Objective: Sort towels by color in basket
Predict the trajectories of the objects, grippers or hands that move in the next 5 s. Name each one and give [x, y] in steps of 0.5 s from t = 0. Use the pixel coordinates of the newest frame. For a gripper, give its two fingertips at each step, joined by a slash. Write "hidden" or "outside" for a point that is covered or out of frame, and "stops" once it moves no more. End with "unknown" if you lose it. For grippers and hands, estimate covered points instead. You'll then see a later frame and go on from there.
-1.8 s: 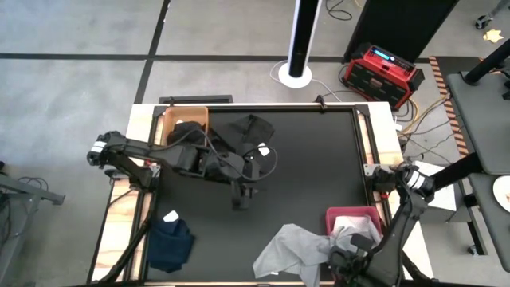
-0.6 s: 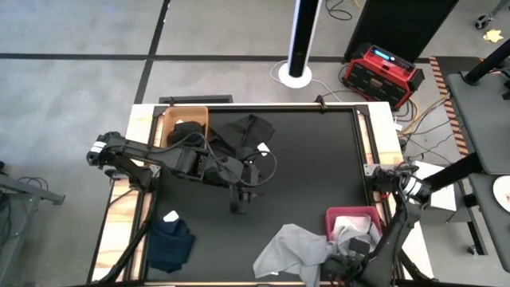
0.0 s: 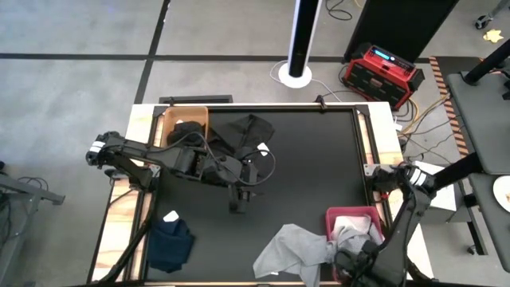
left gripper: [262, 194]/[263, 172] [262, 194]/[263, 172] [262, 194]/[263, 172] [262, 194]/[263, 172] [262, 194]/[263, 172] [262, 194]/[263, 172] [260, 195]/[261, 173] [237, 204]/[241, 183] [218, 223]/[228, 203] [231, 200]/[236, 180] [243, 177]/[245, 157]
right gripper: [335, 258]/[337, 255] [335, 257]/[337, 254] [335, 256]/[337, 253] [336, 255]/[338, 252] [340, 257]/[343, 254] [339, 258]/[344, 252] [339, 257]/[349, 246] [333, 246]/[343, 231] [311, 215]/[320, 197] [308, 202]/[315, 184] [305, 189]/[311, 171]

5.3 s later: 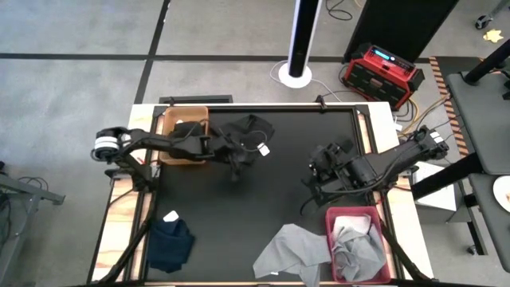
navy blue towel: [170, 243] [170, 243] [170, 243] [170, 243] [170, 243] [177, 238] [210, 212] [227, 184] [224, 176] [228, 179] [233, 179]
left gripper: [250, 163]/[250, 143] [249, 171]/[250, 152] [231, 199]/[236, 180] [203, 229]/[213, 212] [180, 251]/[191, 239] [183, 242]/[188, 238] [203, 212]/[205, 209] [217, 171]/[215, 168] [219, 163]/[218, 160] [225, 165]/[223, 162] [223, 170]/[218, 161]
right gripper: [304, 182]/[308, 163] [304, 182]/[308, 163] [303, 182]/[307, 163] [302, 183]/[306, 163] [301, 183]/[305, 164] [300, 183]/[304, 164] [300, 184]/[304, 164] [296, 185]/[300, 166] [273, 186]/[278, 167] [246, 181]/[251, 166] [244, 172]/[246, 164]

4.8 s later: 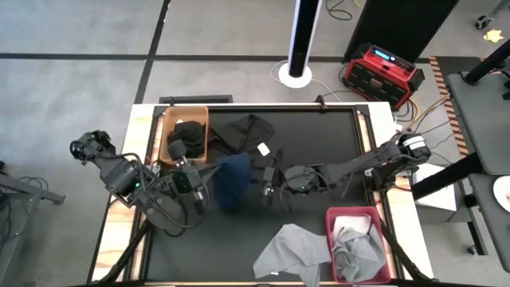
navy blue towel: [232, 180] [233, 177] [256, 174] [276, 158] [275, 151] [267, 163] [265, 165] [258, 160] [248, 160] [240, 171] [237, 186]
left gripper: [226, 166]/[225, 163] [218, 177]/[207, 159] [218, 183]/[207, 164] [221, 189]/[211, 171] [227, 194]/[217, 176] [236, 188]/[224, 171] [246, 173]/[238, 161] [233, 161]/[230, 156] [218, 161]/[216, 158] [221, 169]/[219, 166] [230, 180]/[229, 177]
right gripper: [240, 177]/[243, 167] [249, 163]/[250, 160] [266, 151]/[267, 148] [281, 137]/[282, 134] [284, 132]/[284, 129] [275, 140]/[276, 137] [268, 146]/[269, 143] [281, 143]/[282, 140] [288, 145]/[291, 140] [284, 153]/[289, 143] [275, 166]/[283, 149]

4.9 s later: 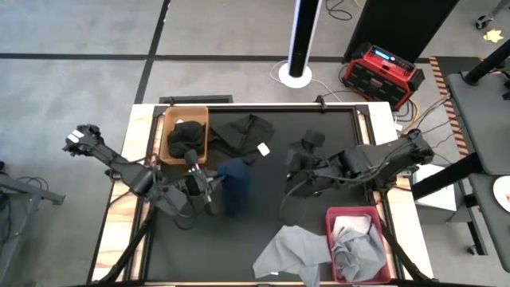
navy blue towel: [234, 184] [245, 194] [245, 197] [245, 200] [249, 198] [254, 197] [259, 197] [265, 199] [270, 198] [267, 190] [264, 182]
left gripper: [228, 178]/[227, 175] [237, 191]/[235, 186] [239, 193]/[231, 180] [240, 195]/[229, 176] [241, 196]/[235, 177] [242, 198]/[240, 178] [247, 199]/[248, 179] [257, 199]/[258, 180] [264, 198]/[264, 180] [258, 190]/[258, 180] [253, 183]/[253, 179]
right gripper: [280, 161]/[289, 144] [254, 187]/[258, 170] [252, 189]/[254, 180] [252, 190]/[252, 187] [259, 188]/[259, 185] [266, 187]/[266, 184] [271, 186]/[271, 183] [272, 187]/[272, 184] [274, 186]/[274, 183] [275, 181]/[278, 174] [277, 175]/[281, 166]

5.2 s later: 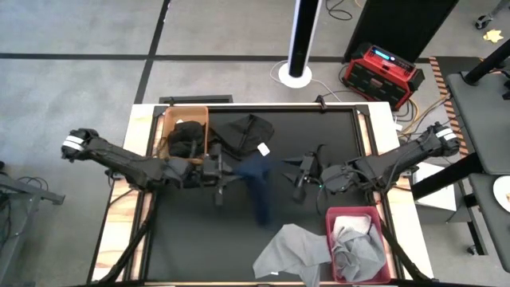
navy blue towel: [257, 182] [233, 152] [202, 128] [191, 114] [181, 101] [185, 102] [188, 107] [185, 113] [184, 117] [184, 120] [184, 122]
left gripper: [245, 176]/[245, 173] [218, 149]/[217, 146] [187, 122]/[185, 120] [185, 115]/[184, 113] [183, 109]/[183, 106] [190, 108]/[190, 104] [193, 108]/[193, 105] [190, 111]/[190, 108] [190, 117]/[191, 114] [190, 123]/[192, 121] [189, 128]/[195, 123]

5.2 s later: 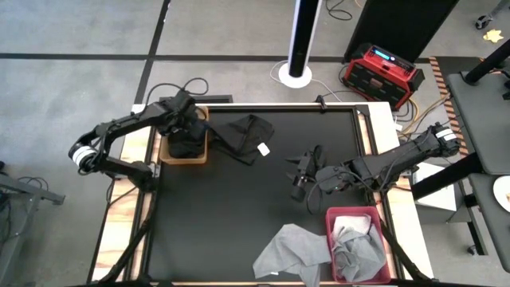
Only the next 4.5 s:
left gripper: [189, 130]/[198, 122] [185, 128]/[197, 118] [180, 114]/[194, 106] [183, 116]/[198, 109] [186, 119]/[200, 113] [188, 122]/[198, 117] [186, 126]/[193, 123] [187, 131]/[192, 128] [189, 136]/[194, 133] [184, 129]/[189, 126]

